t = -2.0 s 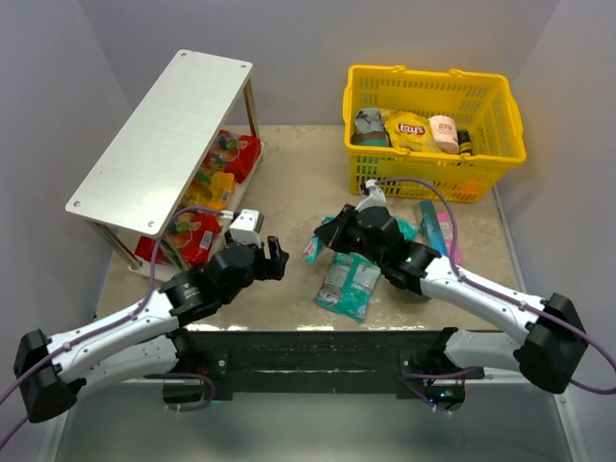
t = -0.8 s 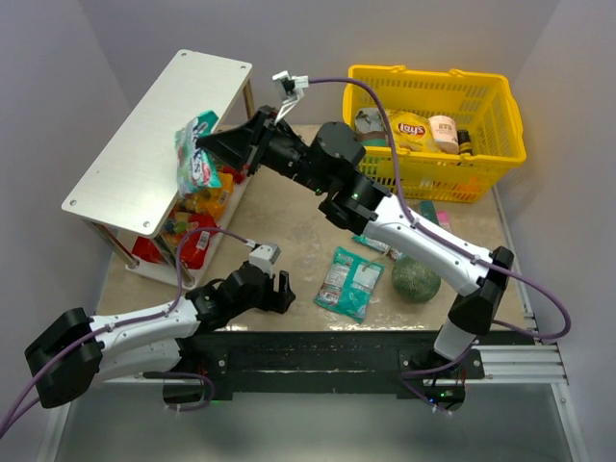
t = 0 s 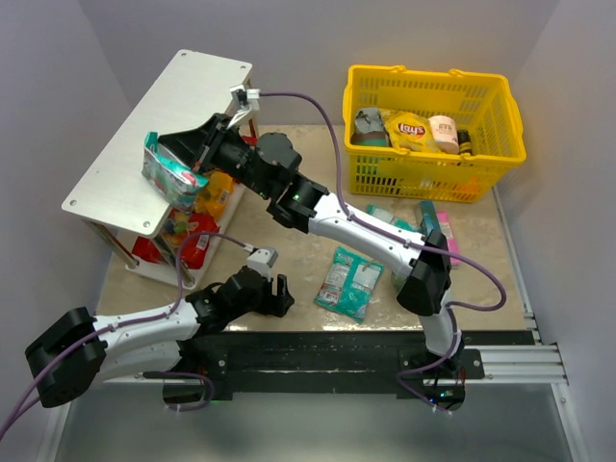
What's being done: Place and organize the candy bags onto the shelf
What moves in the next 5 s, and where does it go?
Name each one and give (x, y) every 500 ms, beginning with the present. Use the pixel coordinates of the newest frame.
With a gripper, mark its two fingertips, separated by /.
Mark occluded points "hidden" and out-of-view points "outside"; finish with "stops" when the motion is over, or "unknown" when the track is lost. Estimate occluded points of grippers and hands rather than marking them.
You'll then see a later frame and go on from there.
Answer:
teal Fox's candy bag: (172, 173) (239, 247) (254, 243) (254, 243) (254, 243) (254, 243) (253, 208) (255, 167) (202, 145) (148, 168) (125, 163)
robot's left gripper: (271, 293)/(293, 300) (271, 295)/(292, 302) (268, 293)/(290, 299) (267, 281)/(290, 287) (259, 245)/(283, 255) (231, 226)/(254, 243) (190, 219)/(214, 236) (146, 214)/(168, 241) (102, 216)/(123, 253) (93, 218)/(116, 252) (92, 219)/(114, 251)
robot's right gripper: (161, 138)/(161, 138) (171, 114)/(171, 114) (236, 169)/(268, 165) (292, 212)/(322, 209) (275, 233)/(304, 232) (263, 238)/(281, 239) (269, 237)/(269, 237) (276, 176)/(276, 176) (231, 145)/(231, 145) (162, 172)/(163, 172) (151, 164)/(151, 164)

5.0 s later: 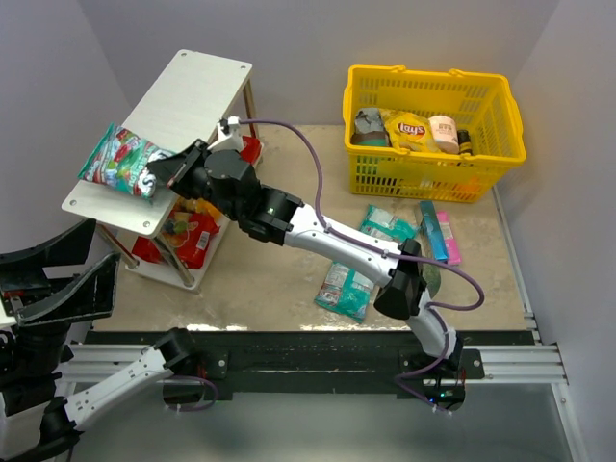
teal Fox's candy bag: (125, 163) (128, 170) (128, 170) (128, 170) (128, 170) (135, 172) stops
teal candy bag: (349, 283) (349, 283) (349, 283) (349, 283) (349, 283) (349, 283) (349, 283) (349, 283) (349, 283) (337, 284) (326, 285)
robot's left gripper: (92, 219)/(114, 251) (87, 219)/(109, 249) (87, 217)/(109, 244) (114, 202)/(141, 215) (112, 202)/(138, 212) (116, 202)/(144, 211) (219, 183)/(253, 198) (273, 213)/(301, 230) (267, 248)/(295, 260) (262, 255)/(290, 264) (269, 262)/(296, 271)
robot's right gripper: (151, 164)/(151, 165) (146, 169)/(157, 177) (164, 164)/(176, 172) (142, 140)/(153, 140) (144, 169)/(153, 166) (157, 151)/(167, 149) (269, 168)/(295, 166) (333, 238)/(357, 240) (331, 274)/(352, 273) (298, 286)/(316, 277) (329, 281)/(348, 279)

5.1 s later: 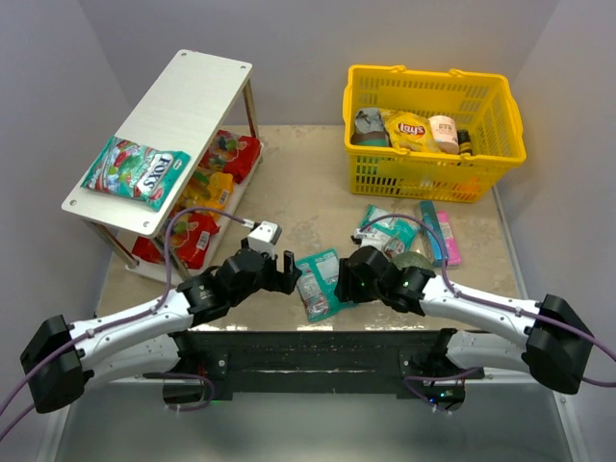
teal candy bag: (324, 285) (320, 278) (317, 273) (311, 269) (301, 255) (306, 211) (310, 166) (269, 122) (204, 104) (183, 112) (176, 115)
robot's left gripper: (274, 262)/(300, 272) (294, 267)/(315, 276) (295, 280)/(307, 286) (300, 289)/(312, 295) (301, 290)/(313, 295) (290, 291)/(303, 296) (278, 297)/(292, 302) stops
robot's right gripper: (335, 292)/(351, 290) (334, 304)/(346, 305) (336, 277)/(348, 279) (327, 275)/(348, 280) (324, 276)/(328, 277) (340, 268)/(341, 268) (339, 184)/(340, 184) (285, 127)/(285, 127) (212, 106)/(213, 106) (202, 115)/(202, 115) (193, 122)/(193, 122)

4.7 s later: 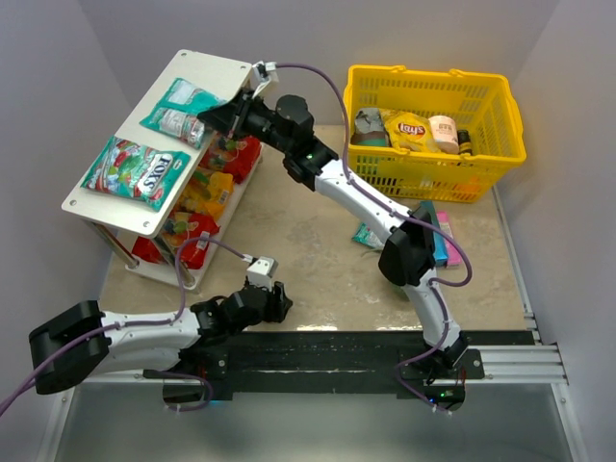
teal candy bag: (184, 113) (170, 117) stops
teal candy bag: (386, 232) (386, 232) (386, 232) (386, 232) (386, 232) (384, 232) (363, 241) (341, 260) stops
robot's left gripper: (276, 296)/(291, 301) (276, 293)/(291, 298) (274, 292)/(290, 297) (266, 285)/(290, 292) (271, 270)/(300, 281) (270, 271)/(298, 282) (263, 274)/(292, 284) (257, 271)/(287, 280) (270, 271)/(300, 279) (285, 266)/(316, 275) (290, 263)/(321, 273)
robot's right gripper: (200, 116)/(200, 116) (193, 122)/(193, 122) (199, 117)/(218, 118) (256, 140)/(282, 142) (356, 215)/(383, 218) (354, 221)/(368, 222) (346, 240)/(346, 240) (314, 287)/(331, 280) (359, 262)/(366, 262) (364, 258)/(366, 258) (343, 227)/(361, 227)

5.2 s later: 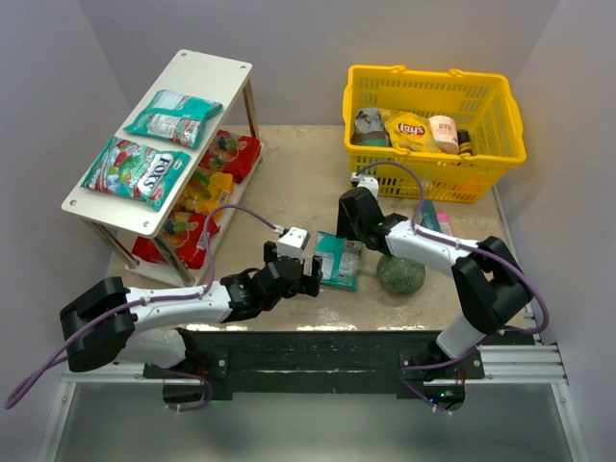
teal candy bag: (338, 261) (338, 261) (337, 262) (337, 263) (339, 262) (343, 263) (349, 266) (348, 267) (347, 269) (346, 269) (348, 264)
green netted melon: (400, 272) (399, 278) (402, 268) (401, 253) (392, 226) (379, 207) (371, 206) stops
robot's left gripper: (289, 263)/(320, 273) (286, 258)/(317, 268) (296, 249)/(327, 259) (309, 245)/(338, 257) (307, 260)/(336, 269) (318, 277)/(344, 284) (335, 294)/(356, 303) (347, 301)/(365, 312) (327, 278)/(350, 290) (306, 259)/(334, 269) (289, 255)/(318, 264)
robot's right gripper: (342, 228)/(358, 228) (349, 251)/(366, 252) (370, 286)/(387, 293) (389, 276)/(406, 284) (390, 229)/(408, 240) (383, 197)/(405, 205) (381, 244)/(402, 252) (372, 279)/(388, 292) (364, 276)/(376, 288) (356, 276)/(363, 284) (364, 278)/(364, 279)

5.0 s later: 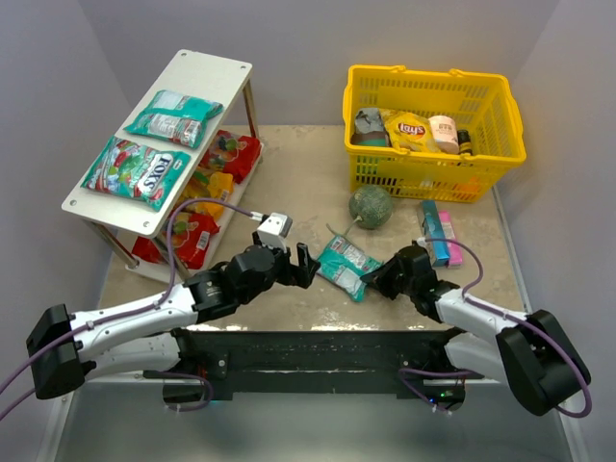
teal candy bag: (347, 267) (359, 222) (345, 143) (289, 71) (247, 58) (233, 71) (228, 77) stops
green netted melon: (371, 206) (384, 209) (398, 208) (402, 207) (402, 207) (402, 207) hidden (402, 207) stops
robot's left gripper: (290, 254)/(318, 263) (280, 269)/(308, 279) (278, 287)/(304, 296) (281, 288)/(307, 298) (285, 291)/(311, 301) (286, 291)/(311, 301) (286, 291)/(311, 300) (285, 285)/(311, 295) (310, 237)/(343, 254) (260, 144)/(304, 157) (273, 75)/(315, 93)
robot's right gripper: (363, 278)/(363, 279) (373, 232)/(374, 232) (361, 145)/(362, 146) (296, 47)/(296, 47) (260, 59)/(260, 59) (248, 73)/(249, 73) (247, 81)/(250, 86) (249, 82)/(258, 92) (284, 69)/(304, 80) (391, 97)/(421, 105) (391, 195)/(419, 193)

